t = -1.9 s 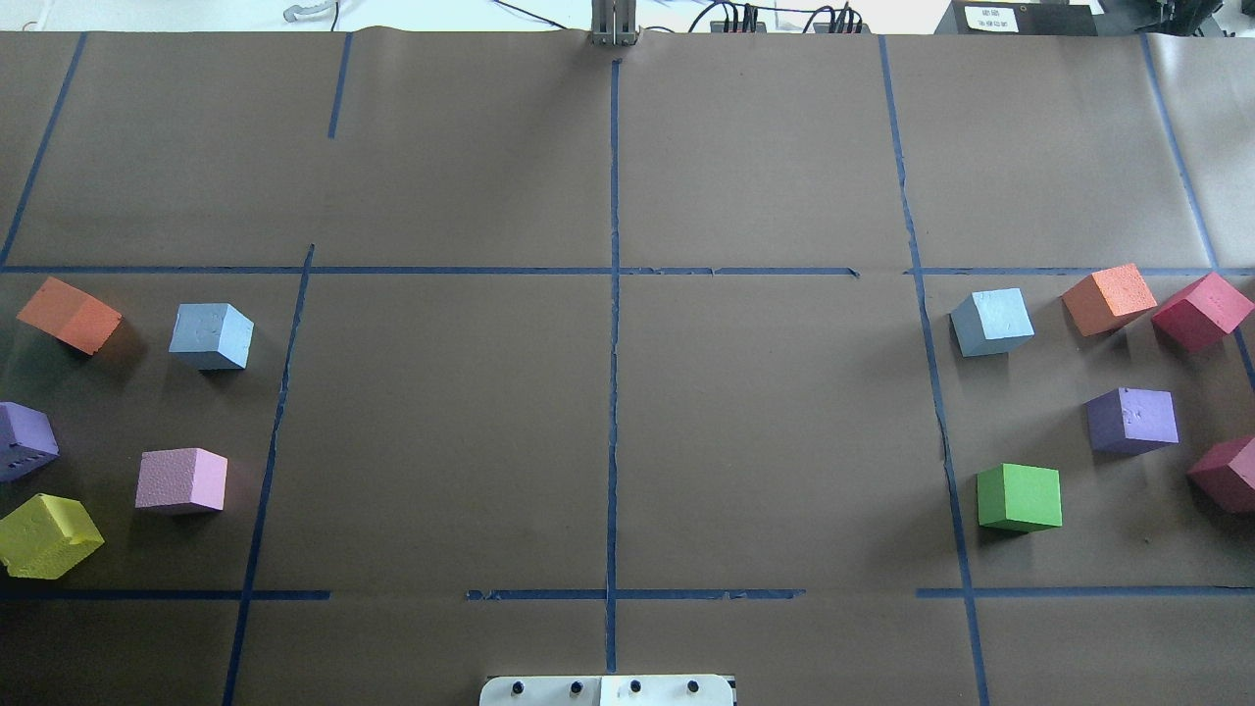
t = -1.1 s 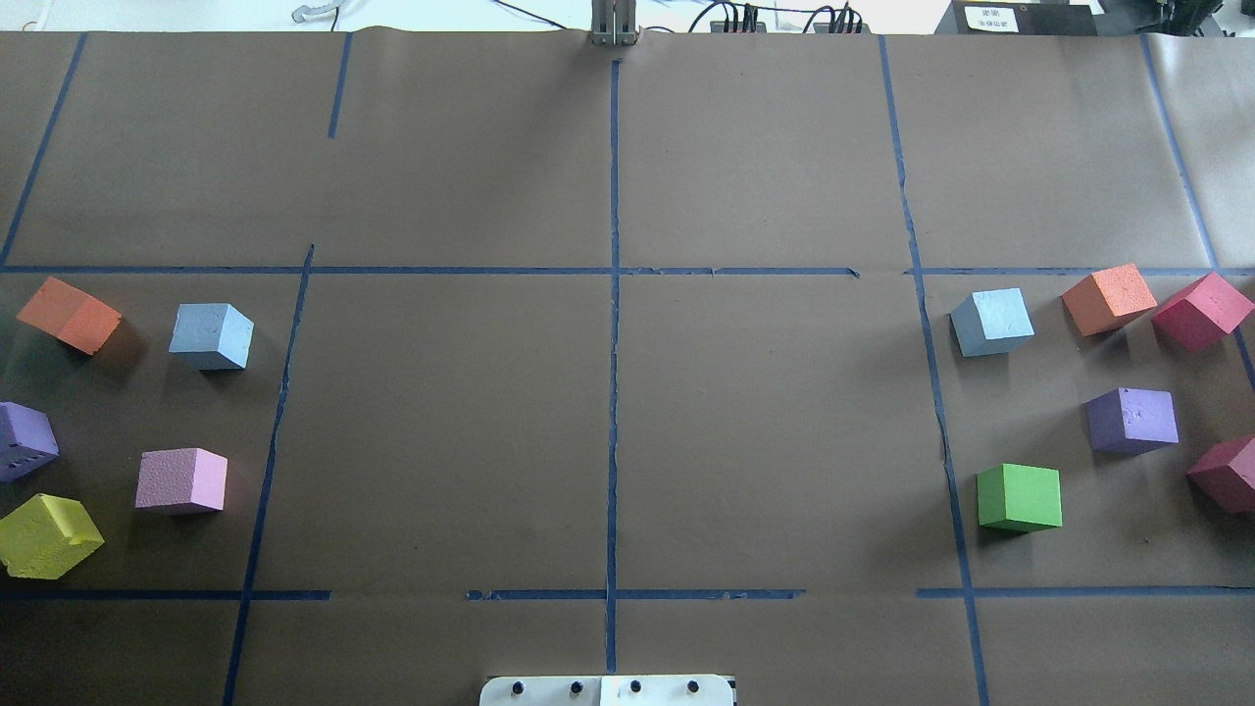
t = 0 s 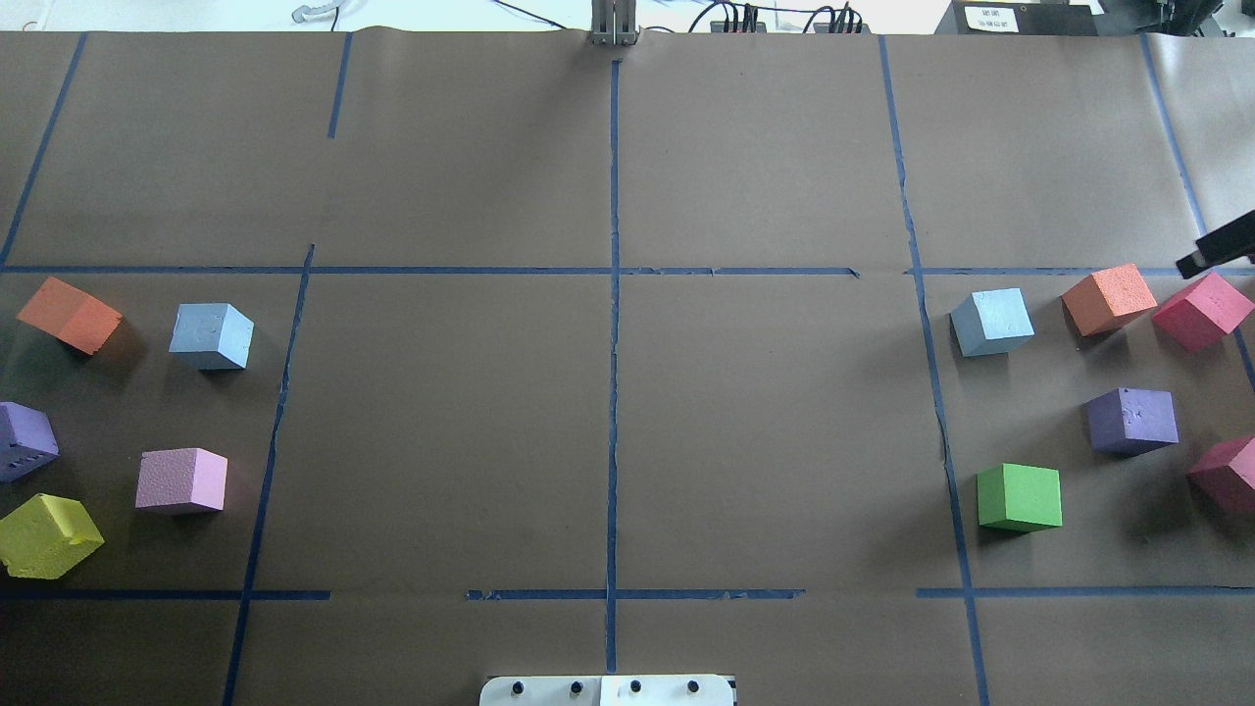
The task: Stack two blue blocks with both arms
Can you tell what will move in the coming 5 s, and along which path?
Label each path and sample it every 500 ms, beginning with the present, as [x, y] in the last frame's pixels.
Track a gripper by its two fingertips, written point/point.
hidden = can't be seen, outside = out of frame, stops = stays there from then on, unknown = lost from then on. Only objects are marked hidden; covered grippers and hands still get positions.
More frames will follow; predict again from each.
light blue block: [992, 322] [992, 322] [992, 322] [978, 319] [950, 313] [739, 322] [635, 323] [621, 330] [619, 337] stops
robot's left gripper: outside outside outside outside outside outside outside outside [10, 288]/[70, 306] [109, 312]/[176, 326] [183, 322]/[252, 329]
robot's right gripper: [1121, 273]/[1185, 262] [957, 291]/[1025, 284] [954, 303]/[1022, 294] [958, 319]/[1022, 309] [932, 308]/[974, 301] [718, 308]/[764, 309] [605, 306]/[650, 314] [610, 317]/[652, 325] [588, 299]/[659, 312] [731, 226]/[807, 247] [870, 218]/[945, 233]

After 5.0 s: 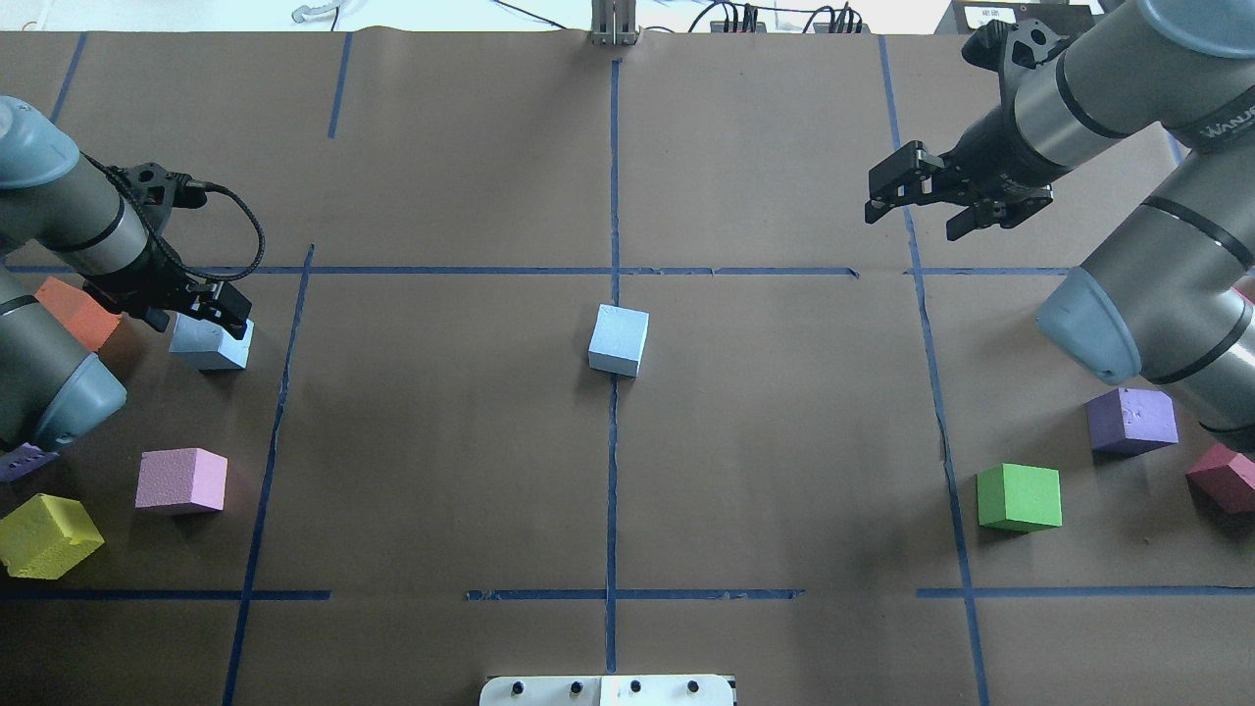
light blue block: [212, 335] [243, 316] [274, 297] [322, 286] [431, 301] [540, 315] [604, 325] [612, 328] stops
robot's left gripper: [183, 322]/[252, 329] [184, 329]/[251, 334] [215, 321]/[257, 326] [327, 273]/[365, 277] [480, 302]/[518, 312] [573, 314]/[611, 324] [593, 313]/[632, 323] [599, 325]/[637, 334] stops
robot's right gripper: [870, 218]/[945, 233] [883, 225]/[958, 239] [890, 228]/[965, 241] [1003, 230]/[1078, 237] [1062, 244]/[1139, 246] [1069, 251]/[1146, 253] stops

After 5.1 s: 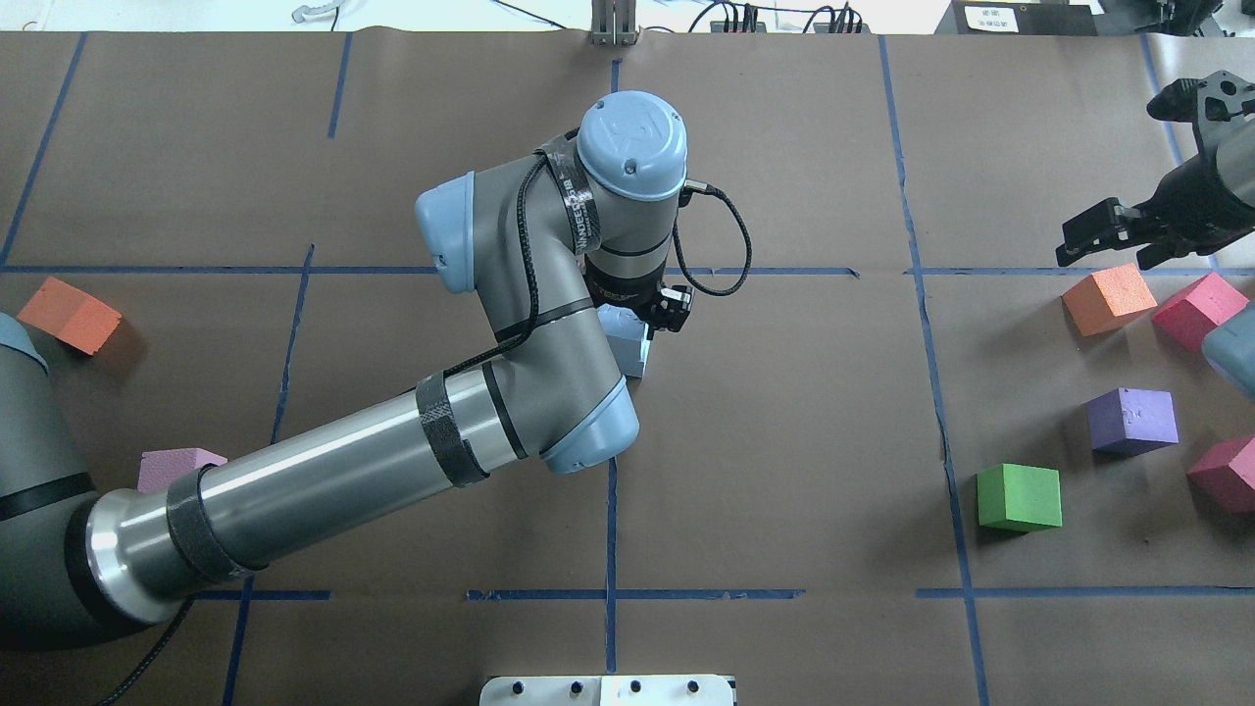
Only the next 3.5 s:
robot's left gripper: [598, 316]/[647, 328] [579, 270]/[656, 288] [373, 167]/[454, 192] [37, 149]/[101, 182] outside outside outside outside
robot's right gripper: [1062, 259]/[1138, 261] [1059, 259]/[1135, 261] [1107, 216]/[1184, 221] [1247, 191]/outside outside outside stops

